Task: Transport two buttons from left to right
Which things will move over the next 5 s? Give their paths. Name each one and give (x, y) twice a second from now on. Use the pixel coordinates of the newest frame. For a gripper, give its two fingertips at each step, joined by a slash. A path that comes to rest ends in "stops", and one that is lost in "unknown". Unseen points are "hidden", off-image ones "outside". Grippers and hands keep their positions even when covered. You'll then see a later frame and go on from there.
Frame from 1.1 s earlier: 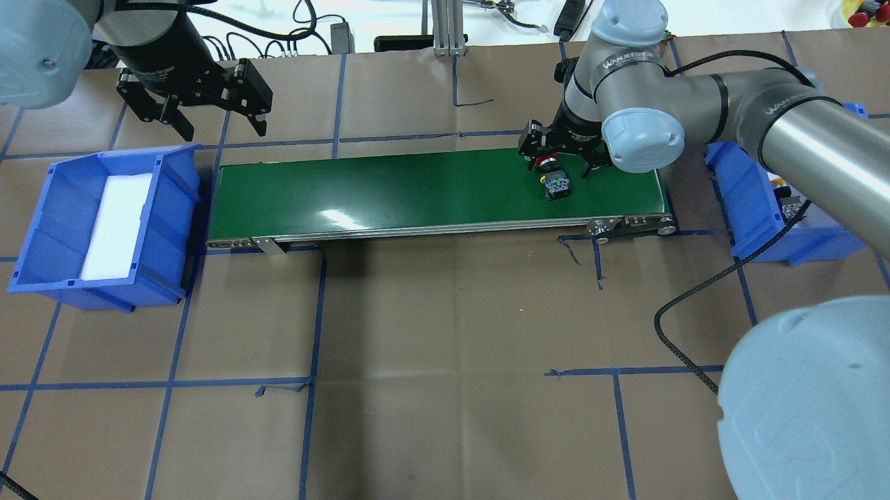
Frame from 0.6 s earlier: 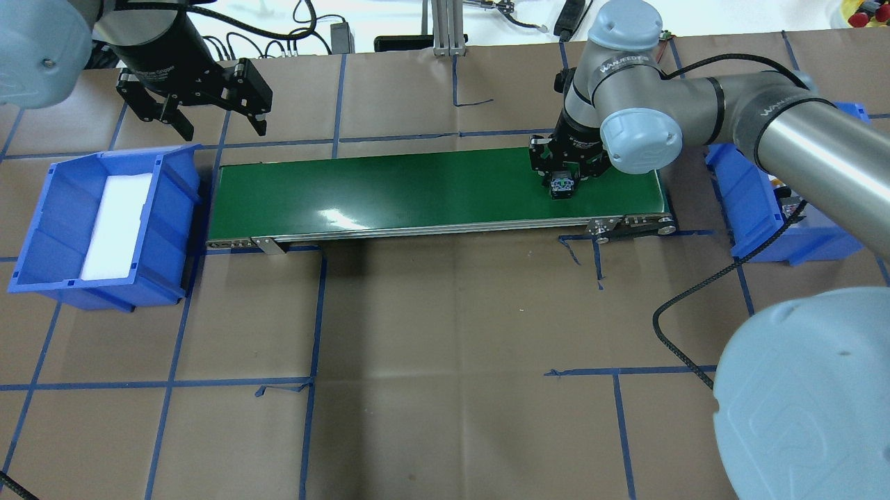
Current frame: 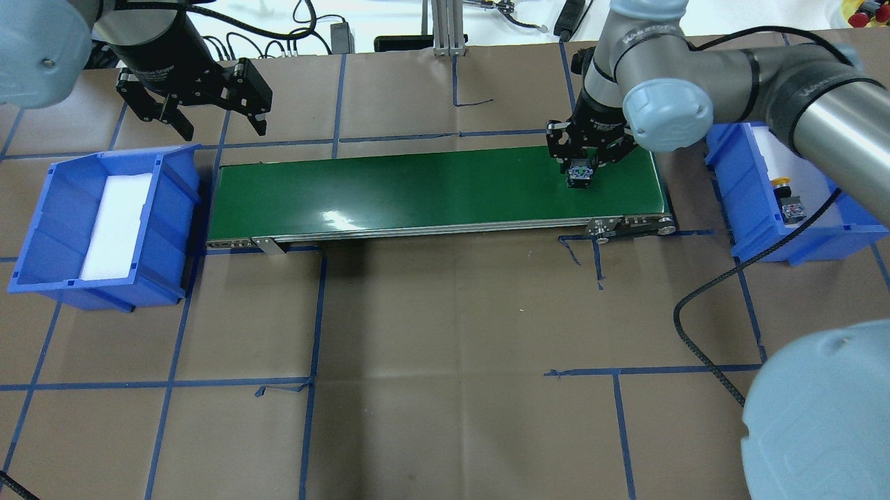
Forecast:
red-capped push button: (578, 171) (718, 121) (777, 107) (782, 120) (786, 132) (783, 142) (777, 149) (774, 144) stops
robot's right gripper: (567, 169)/(591, 172) (683, 117)/(710, 116) (811, 106)/(839, 100) (817, 118)/(842, 112) (774, 133)/(798, 129) (766, 147)/(789, 145) (761, 153)/(783, 150) (758, 141)/(796, 136) (763, 128)/(810, 123) (786, 95)/(848, 90) (730, 96)/(806, 98)

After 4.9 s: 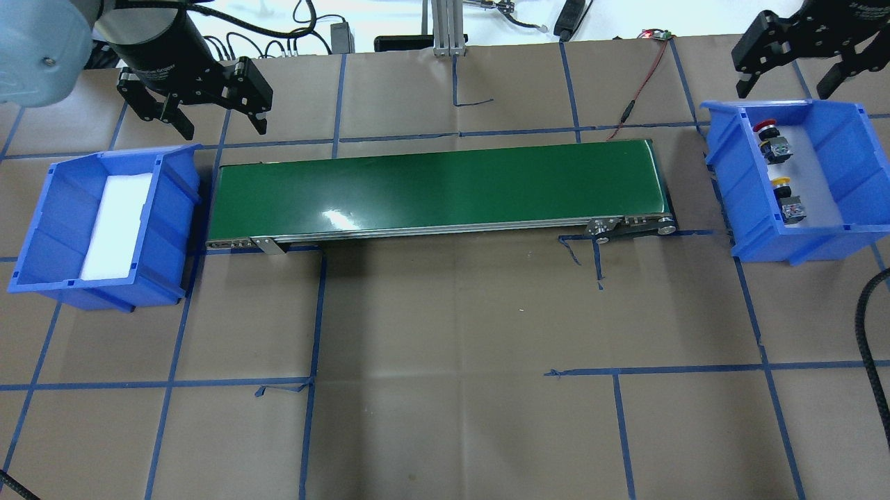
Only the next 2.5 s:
robot's right gripper: (744, 93)/(819, 93) (623, 158)/(702, 162) (596, 185)/(673, 189) stops

